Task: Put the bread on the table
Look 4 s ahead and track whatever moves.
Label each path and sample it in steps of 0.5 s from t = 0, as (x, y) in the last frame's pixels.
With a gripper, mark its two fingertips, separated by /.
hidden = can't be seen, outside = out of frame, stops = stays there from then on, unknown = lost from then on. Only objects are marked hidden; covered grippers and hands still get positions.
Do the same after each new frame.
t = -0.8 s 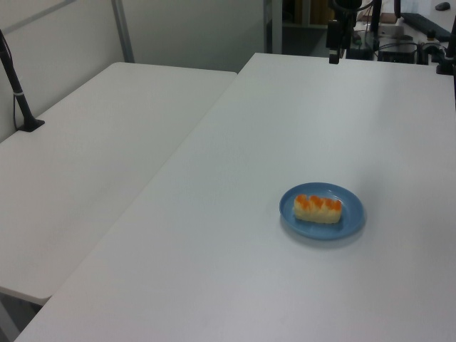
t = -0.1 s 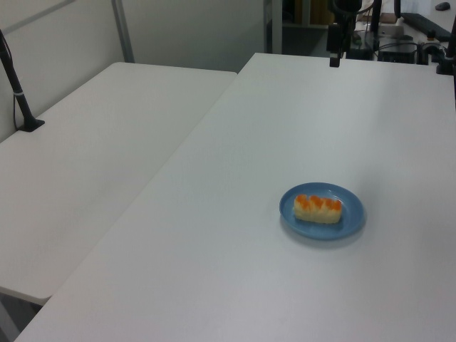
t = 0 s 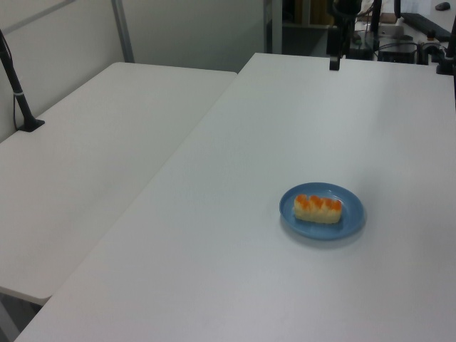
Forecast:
yellow bread with orange top: (318, 209) (318, 209) (318, 209) (318, 208) (317, 196) (316, 153) (326, 140) (327, 146) (327, 146)
gripper: (344, 58)/(335, 72) (331, 128)/(327, 148) (329, 182)/(325, 205) (326, 201)/(322, 221) (324, 200)/(323, 205) (321, 151)/(321, 155) (332, 141)/(331, 147) (324, 118)/(320, 136) (337, 59)/(328, 76)

